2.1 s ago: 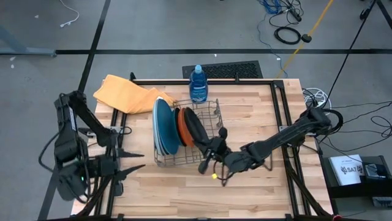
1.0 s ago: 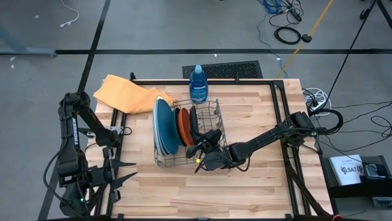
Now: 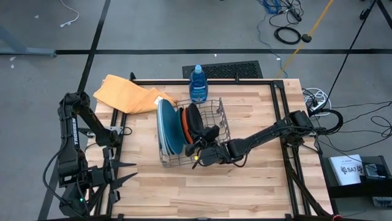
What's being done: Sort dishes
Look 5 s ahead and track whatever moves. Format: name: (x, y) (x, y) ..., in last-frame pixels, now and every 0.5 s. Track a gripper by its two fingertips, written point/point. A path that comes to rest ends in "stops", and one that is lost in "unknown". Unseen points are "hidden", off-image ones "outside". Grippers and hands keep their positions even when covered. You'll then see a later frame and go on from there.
black plate: (195, 122) (204, 115) (213, 109) (210, 116) (206, 121) (200, 120) (197, 123) stops
robot's right gripper: (190, 131)/(190, 131) (192, 129)/(192, 129) (209, 116)/(210, 116) (208, 119)/(208, 119) (206, 124)/(206, 124) (202, 123)/(202, 123) (193, 128)/(193, 128) (195, 128)/(195, 128) (194, 129)/(196, 128) (193, 130)/(197, 128) (191, 130)/(196, 127)

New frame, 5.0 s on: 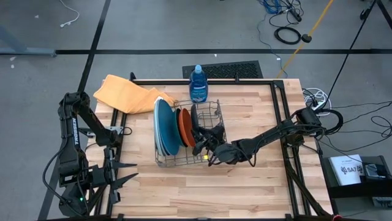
black plate: (195, 124) (194, 124) (195, 123) (197, 124) (199, 125) (202, 126) (206, 128) (210, 129) stops
robot's right gripper: (191, 130)/(196, 127) (192, 129)/(197, 126) (194, 129)/(199, 126) (196, 131)/(202, 128) (197, 131)/(202, 128) (197, 130)/(204, 126) (194, 131)/(205, 124) (194, 131)/(204, 123) (193, 135)/(202, 127) (202, 149)/(202, 149) (209, 157)/(209, 157)

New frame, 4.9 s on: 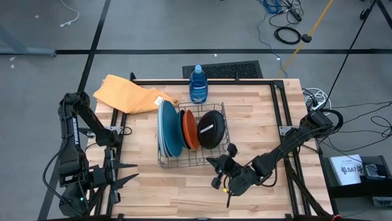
black plate: (211, 130) (211, 130) (211, 130) (211, 129) (209, 127) (203, 126) (200, 128) (199, 130) stops
robot's right gripper: (206, 159)/(206, 159) (214, 155)/(214, 155) (219, 147)/(219, 147) (221, 141)/(221, 141) (218, 137)/(218, 137) (209, 137)/(209, 137) (203, 138)/(203, 138) (202, 142)/(202, 142) (203, 150)/(203, 150) (203, 146)/(203, 146) (208, 149)/(208, 149)

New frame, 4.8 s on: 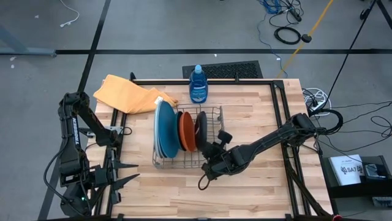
robot's left gripper: (137, 166)/(138, 174) (137, 166)/(138, 174) (137, 166)/(139, 174) (137, 162)/(138, 169) (141, 158)/(141, 158) (149, 155)/(149, 155) (137, 133)/(137, 133) (143, 136)/(143, 136) (147, 138)/(147, 138) stops
robot's right gripper: (207, 146)/(207, 146) (208, 152)/(208, 152) (206, 156)/(206, 156) (208, 179)/(208, 179) (202, 178)/(202, 178) (238, 142)/(238, 142) (251, 134)/(251, 134) (247, 137)/(247, 137) stops

